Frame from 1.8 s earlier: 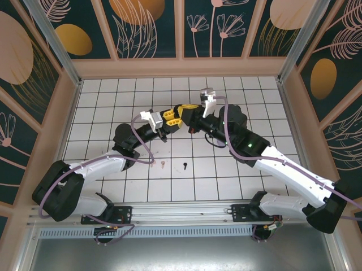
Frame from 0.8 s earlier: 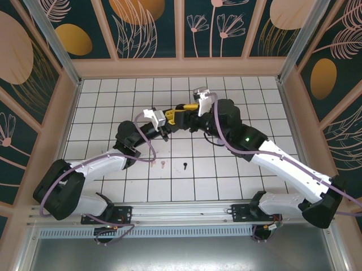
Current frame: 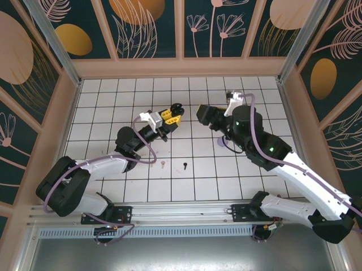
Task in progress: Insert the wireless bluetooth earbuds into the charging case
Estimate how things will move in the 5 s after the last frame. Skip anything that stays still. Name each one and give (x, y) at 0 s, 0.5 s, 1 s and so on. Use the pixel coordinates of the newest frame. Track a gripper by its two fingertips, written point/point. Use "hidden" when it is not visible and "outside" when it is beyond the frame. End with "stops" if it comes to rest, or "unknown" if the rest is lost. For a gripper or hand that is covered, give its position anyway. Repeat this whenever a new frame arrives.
black charging case: (176, 110) (182, 116) (186, 119) (186, 117) hidden hidden (187, 116) hidden hidden hidden hidden
black earbud: (179, 111) (185, 117) (188, 120) hidden hidden hidden hidden hidden hidden hidden hidden
robot's left gripper: (178, 112)/(180, 115) (181, 119)/(183, 123) (188, 123)/(189, 127) (187, 120)/(188, 124) stops
robot's right gripper: (200, 106)/(213, 108) (201, 125)/(212, 128) (197, 110)/(206, 110) (187, 111)/(194, 111) (181, 114)/(188, 113) (178, 116)/(184, 115) (181, 115)/(190, 114) (179, 113)/(187, 112) (181, 115)/(189, 114) (182, 116)/(188, 115) (184, 116)/(186, 115)

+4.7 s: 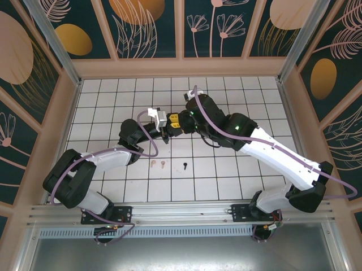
robot's right gripper: (182, 116)/(187, 115) (184, 115)/(186, 115) (185, 112)/(186, 112) (189, 104)/(189, 104) (191, 108)/(191, 108) (189, 111)/(189, 111) (185, 113)/(187, 113) (195, 102)/(211, 102) (184, 111)/(204, 109) (186, 111)/(204, 109) (189, 112)/(204, 111)

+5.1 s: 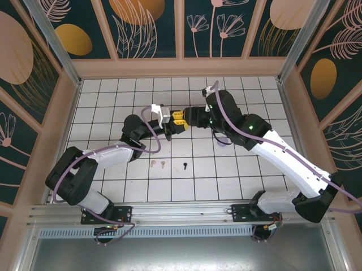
black charging case: (189, 113) (189, 113) (188, 112) (183, 110) (172, 107) (162, 106) (155, 103) (152, 103) (153, 104) (155, 105) (164, 110)
black earbud: hidden hidden (195, 133) (199, 175) (190, 179) stops
robot's left gripper: (189, 116)/(190, 120) (190, 117)/(190, 120) (189, 116)/(190, 120) (183, 112)/(184, 116) (174, 112)/(176, 115) (163, 109)/(166, 111) (155, 105)/(158, 107) (153, 106)/(156, 108) (153, 106)/(156, 108) (156, 107)/(159, 110) (164, 112)/(166, 115)
robot's right gripper: (189, 112)/(204, 111) (190, 112)/(205, 111) (197, 107)/(213, 107) (214, 120)/(228, 124) (201, 163)/(212, 165) (192, 163)/(200, 164) (183, 160)/(190, 161) (182, 164)/(188, 164) (184, 164)/(188, 164) (185, 157)/(188, 158) (189, 117)/(191, 117)

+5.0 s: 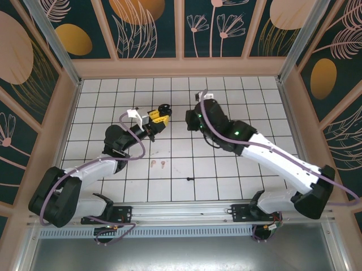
black charging case: (165, 110) (179, 112) (184, 112) (184, 112) (184, 112) (184, 111) (182, 109) (177, 105) (164, 99) (162, 98) (161, 98)
black earbud: hidden hidden hidden hidden hidden hidden hidden (177, 106) (165, 100) (163, 99) (162, 99)
robot's left gripper: (165, 113)/(167, 116) (184, 115)/(185, 119) (185, 115)/(186, 119) (185, 114)/(186, 118) (185, 114)/(186, 118) (185, 114)/(186, 118) (184, 112)/(185, 116) (179, 108)/(181, 112) (164, 100)/(167, 104) stops
robot's right gripper: (189, 113)/(192, 113) (184, 99)/(187, 98) (184, 105)/(186, 104) (185, 109)/(187, 108) (184, 109)/(186, 108) (182, 110)/(184, 109) (175, 113)/(188, 107) (200, 101)/(215, 101) (195, 162)/(208, 160) (190, 178)/(200, 173) (186, 178)/(193, 173)

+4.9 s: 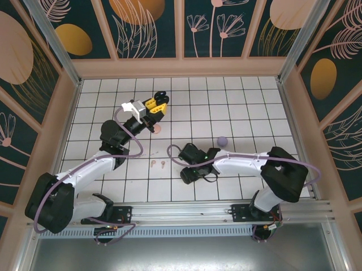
black charging case: (161, 98) (161, 97) (160, 97) (160, 97) (162, 99) (172, 103) (181, 103) stops
black earbud: (162, 99) (161, 99) (161, 99) (161, 99) (163, 101) (172, 105) (181, 105) (181, 104) hidden hidden hidden
robot's left gripper: (162, 100)/(165, 104) (162, 100)/(164, 103) (161, 100)/(164, 103) (161, 100)/(164, 103) (162, 101)/(165, 104) (174, 109)/(176, 113) (182, 105)/(184, 109) stops
robot's right gripper: (186, 177)/(194, 172) (187, 179)/(193, 174) (189, 177)/(191, 176) (191, 165)/(193, 164) (197, 124)/(200, 124) (193, 91)/(195, 91) (186, 92)/(187, 92) (184, 97)/(186, 97) (183, 99)/(185, 99) (182, 100)/(185, 100) (185, 95)/(197, 95)

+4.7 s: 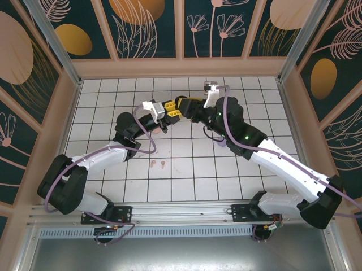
black charging case: (181, 103) (182, 105) (184, 106) (186, 109) (188, 111) hidden hidden hidden hidden (209, 142) (209, 142)
robot's left gripper: (182, 105)/(184, 109) (182, 105)/(184, 109) (183, 109)/(185, 113) (186, 112)/(187, 116) (193, 117)/(195, 119) (205, 132)/(207, 132) (208, 141)/(210, 140) (206, 140)/(214, 138) (190, 119)/(207, 120) (155, 103)/(174, 99) (143, 108)/(161, 103)
robot's right gripper: (180, 100)/(188, 100) (192, 87)/(203, 87) (186, 85)/(187, 85) (193, 106)/(193, 106) (219, 118)/(227, 120) (223, 118)/(232, 122) (223, 117)/(234, 122) (222, 114)/(233, 119) (221, 112)/(233, 118) (212, 117)/(225, 121) (201, 122)/(214, 126)

